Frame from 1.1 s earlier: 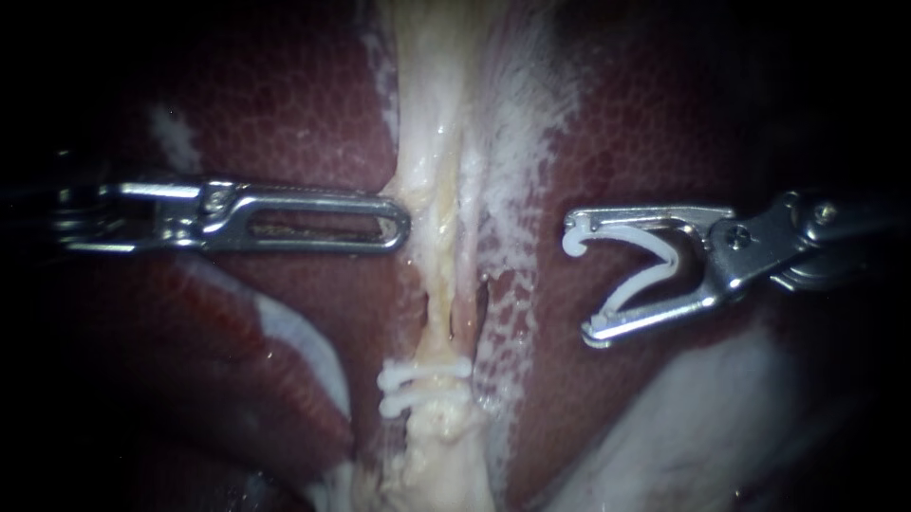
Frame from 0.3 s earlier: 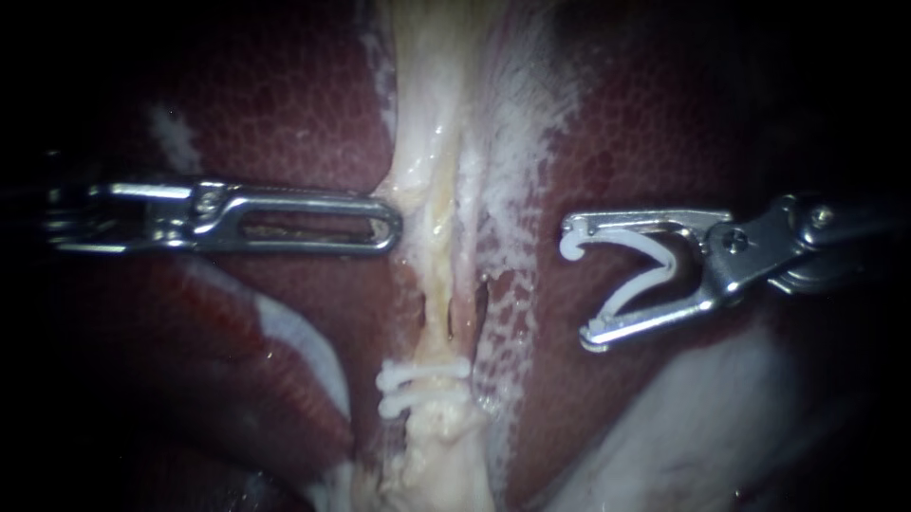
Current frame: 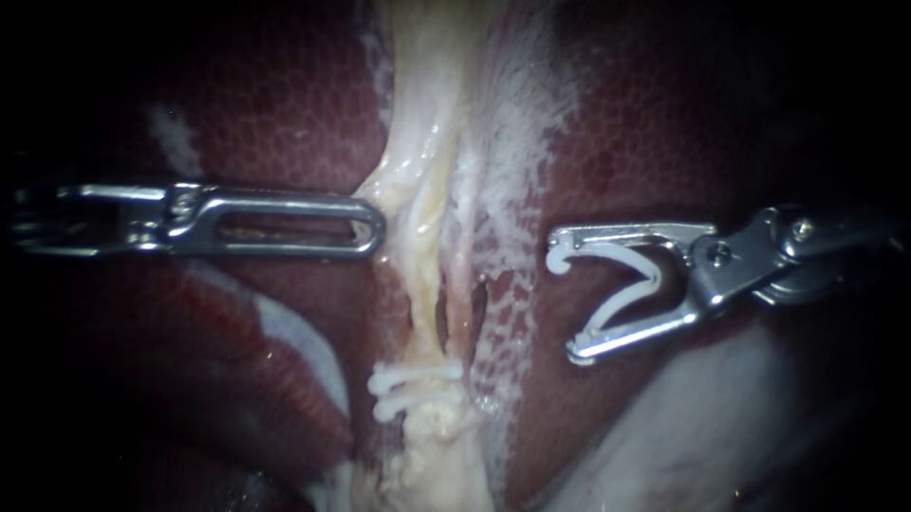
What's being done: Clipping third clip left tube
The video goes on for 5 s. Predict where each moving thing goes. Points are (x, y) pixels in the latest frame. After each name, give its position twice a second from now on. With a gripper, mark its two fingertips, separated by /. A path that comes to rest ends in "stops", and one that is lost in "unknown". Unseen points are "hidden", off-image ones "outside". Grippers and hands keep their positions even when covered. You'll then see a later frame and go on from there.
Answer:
white surgical clip: (606, 289) (551, 311) (490, 327) (457, 333) (432, 337) (410, 337) (403, 346) (400, 339) (400, 328) (402, 310) (404, 292)
yellowish tissue tube: (423, 284) (400, 280) (400, 280) (397, 281) (393, 282) (393, 282) (394, 283) (399, 283) (402, 282) stops
left gripper: (384, 229)/(376, 225) (353, 215)/(343, 213) (353, 215)/(343, 213) (356, 217)/(346, 216) (358, 220)/(348, 218) stops
right gripper: (549, 236)/(569, 356) (503, 265)/(515, 375) (443, 280)/(458, 385) (410, 287)/(422, 389) (385, 293)/(394, 395) (363, 296)/(371, 398) (356, 306)/(370, 408) (351, 303)/(368, 399) (349, 298)/(366, 382) (349, 291)/(361, 352) (349, 283)/(357, 322)

